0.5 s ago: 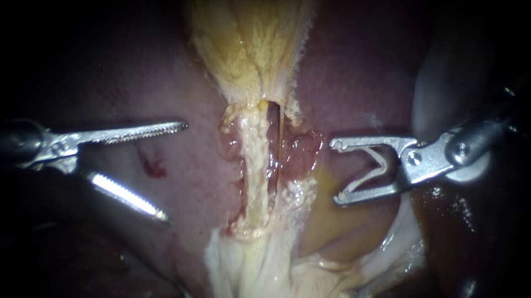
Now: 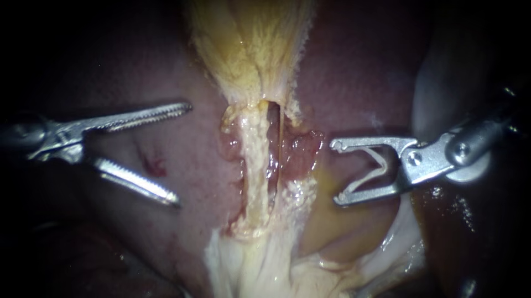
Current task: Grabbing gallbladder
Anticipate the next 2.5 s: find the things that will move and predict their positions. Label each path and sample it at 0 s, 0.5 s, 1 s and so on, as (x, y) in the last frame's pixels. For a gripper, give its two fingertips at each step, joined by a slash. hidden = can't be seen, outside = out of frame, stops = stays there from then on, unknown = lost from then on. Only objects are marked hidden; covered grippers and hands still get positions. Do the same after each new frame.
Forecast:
left gripper: (191, 107)/(178, 203) (217, 97)/(220, 181) (244, 101)/(249, 145) (247, 103)/(248, 115) (220, 87)/(220, 100) (188, 84)/(187, 96)

